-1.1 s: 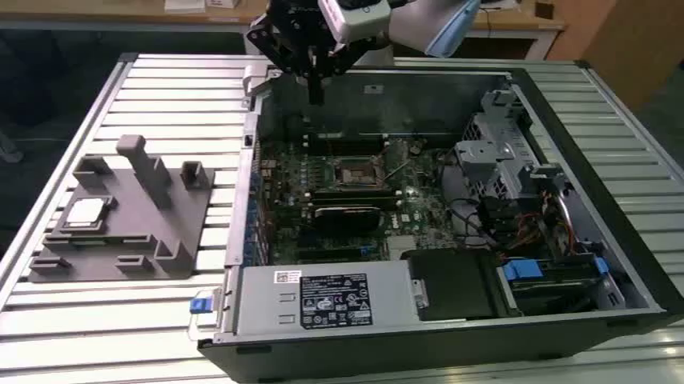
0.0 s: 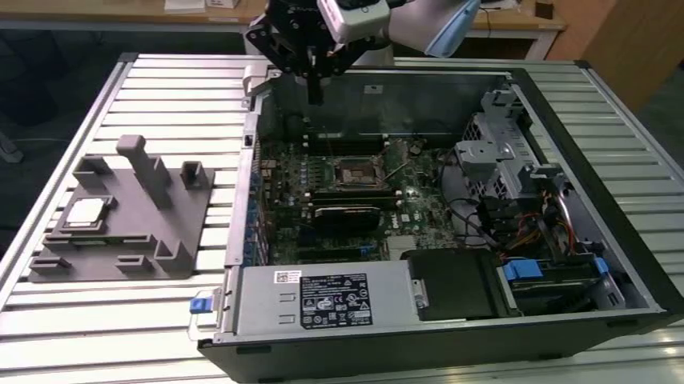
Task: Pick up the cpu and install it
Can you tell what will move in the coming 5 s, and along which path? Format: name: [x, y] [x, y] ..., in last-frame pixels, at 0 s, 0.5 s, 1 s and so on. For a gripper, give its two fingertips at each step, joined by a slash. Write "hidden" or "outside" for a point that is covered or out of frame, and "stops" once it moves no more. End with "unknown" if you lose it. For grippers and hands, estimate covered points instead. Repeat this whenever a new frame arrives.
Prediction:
gripper: [314, 100]/[314, 100] [310, 100]/[310, 100] [305, 100]/[304, 100] [300, 100]/[299, 100] [294, 100]/[293, 100] [287, 100]/[287, 100] [281, 100]/[280, 100] [274, 100]/[273, 100] [266, 100]/[266, 100] [259, 100]/[258, 100] [251, 100]/[250, 100]

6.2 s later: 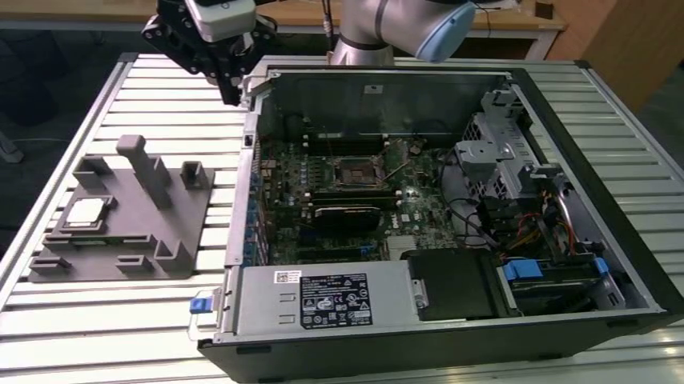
gripper: [232, 100]/[232, 100] [224, 100]/[223, 100] [213, 100]/[213, 100] [201, 100]/[200, 100] [189, 100]/[189, 100] [179, 100]/[178, 100] [168, 101]/[168, 101] [159, 101]/[159, 101] [148, 101]/[148, 101] [138, 101]/[137, 101] [127, 104]/[127, 104]

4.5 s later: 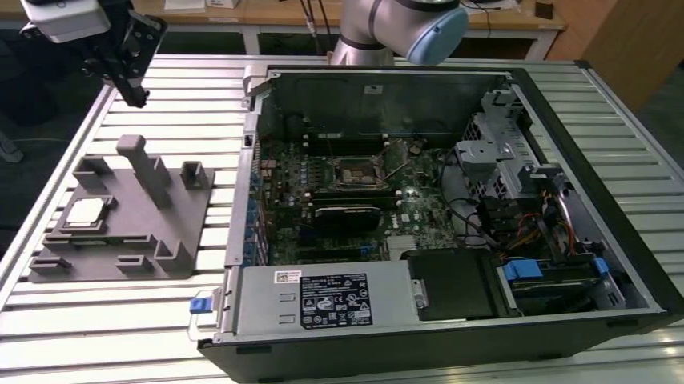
gripper: [138, 101]/[137, 101] [127, 104]/[127, 104] [116, 108]/[115, 108] [106, 113]/[106, 113] [98, 118]/[97, 118] [90, 124]/[90, 124] [85, 130]/[84, 130] [82, 135]/[82, 135] [80, 141]/[80, 141] [77, 146]/[76, 146] [74, 150]/[74, 150]

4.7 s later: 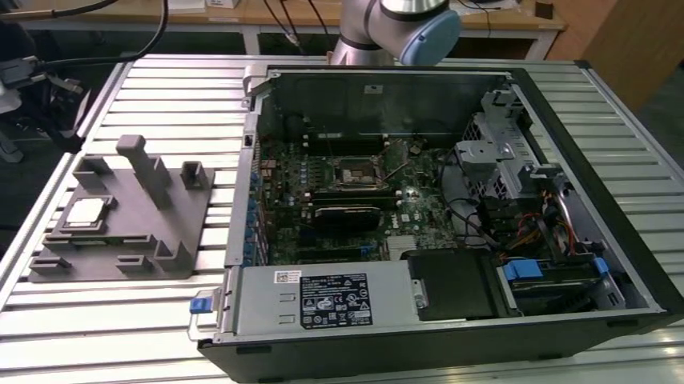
gripper: [76, 147]/[75, 147] [73, 151]/[73, 151] [71, 154]/[70, 154] [68, 156]/[67, 156] [64, 158]/[64, 158] [62, 160]/[62, 160] [62, 163]/[62, 163] stops

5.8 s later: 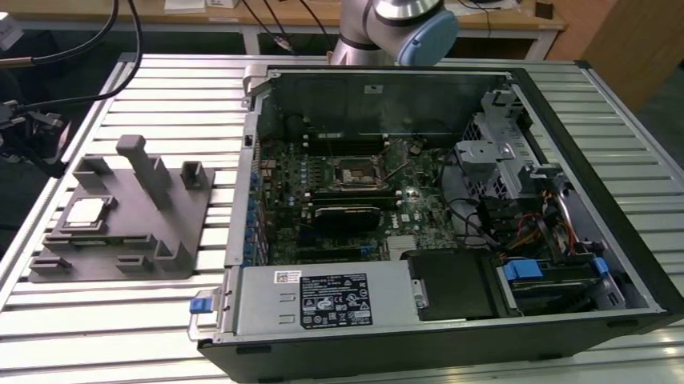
gripper: [60, 171]/[59, 171] [58, 173]/[58, 173] [59, 176]/[58, 176] [61, 179]/[60, 179] [64, 183]/[63, 183] [67, 188]/[66, 188] [68, 193]/[68, 193] [72, 197]/[71, 197] [77, 200]/[76, 200] [80, 203]/[79, 203] [84, 206]/[83, 206]

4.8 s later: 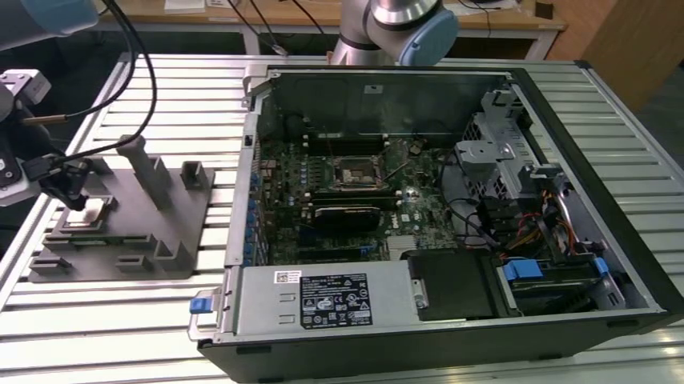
gripper: [82, 204]/[81, 204] [85, 207]/[84, 207] [85, 207]/[84, 207] [89, 207]/[80, 207] [95, 206]/[74, 206] [100, 206]/[67, 206] [101, 205]/[65, 206] [103, 206]/[66, 207] stops

